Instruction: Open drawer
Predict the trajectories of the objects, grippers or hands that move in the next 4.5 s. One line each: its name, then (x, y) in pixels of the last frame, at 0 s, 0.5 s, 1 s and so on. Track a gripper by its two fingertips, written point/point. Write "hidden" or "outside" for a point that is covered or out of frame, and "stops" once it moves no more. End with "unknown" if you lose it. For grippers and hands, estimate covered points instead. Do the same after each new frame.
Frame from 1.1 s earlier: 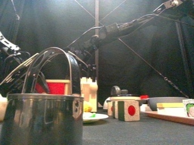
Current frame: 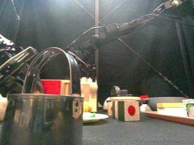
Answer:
red wooden drawer: (44, 94) (43, 93) (43, 93) (43, 93) (43, 93) (43, 93) (43, 93) (43, 93) (42, 93) (39, 92)
left gripper: (35, 97)/(42, 92) (24, 92)/(29, 88) (23, 92)/(29, 87) (25, 96)/(35, 87) (28, 96)/(41, 88) (27, 98)/(44, 89) (27, 99)/(45, 90) (32, 99)/(44, 92) (30, 98)/(38, 93) (24, 97)/(33, 92)

